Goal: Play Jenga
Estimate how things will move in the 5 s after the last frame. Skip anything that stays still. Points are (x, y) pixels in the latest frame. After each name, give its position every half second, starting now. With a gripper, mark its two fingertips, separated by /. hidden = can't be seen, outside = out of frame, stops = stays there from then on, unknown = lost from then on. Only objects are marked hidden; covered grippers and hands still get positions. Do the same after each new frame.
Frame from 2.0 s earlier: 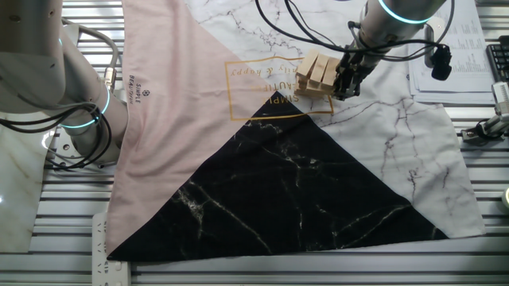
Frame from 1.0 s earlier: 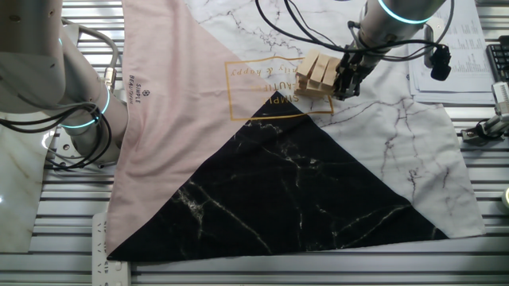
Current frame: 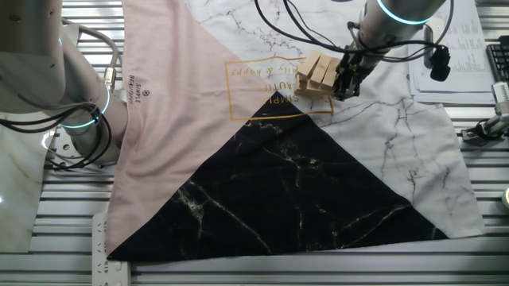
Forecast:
wooden Jenga block: (319, 87) (319, 87) (319, 87) (319, 87) (319, 87) (319, 87) (318, 89) (316, 92) (314, 100) (308, 107) (299, 105)
gripper: (336, 89)/(335, 96) (336, 89)/(335, 96) (336, 89)/(335, 96) (336, 89)/(335, 96) (336, 89)/(335, 96) (336, 89)/(335, 96) (335, 89)/(334, 97) (332, 92)/(331, 99) (332, 98)/(330, 105) (326, 107)/(326, 114) (317, 106)/(317, 114)

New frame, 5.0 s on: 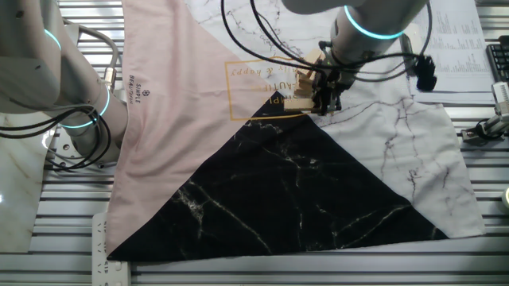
wooden Jenga block: (299, 105) (294, 94) (288, 82) (296, 80) (311, 80) (318, 90) (318, 102) (315, 112) (317, 129) stops
gripper: (314, 102)/(315, 110) (306, 86)/(308, 94) (300, 75)/(302, 82) (312, 71)/(313, 79) (328, 74)/(328, 82) (338, 89)/(339, 97) (332, 97)/(333, 106) (333, 97)/(334, 106) (332, 94)/(335, 109) stops

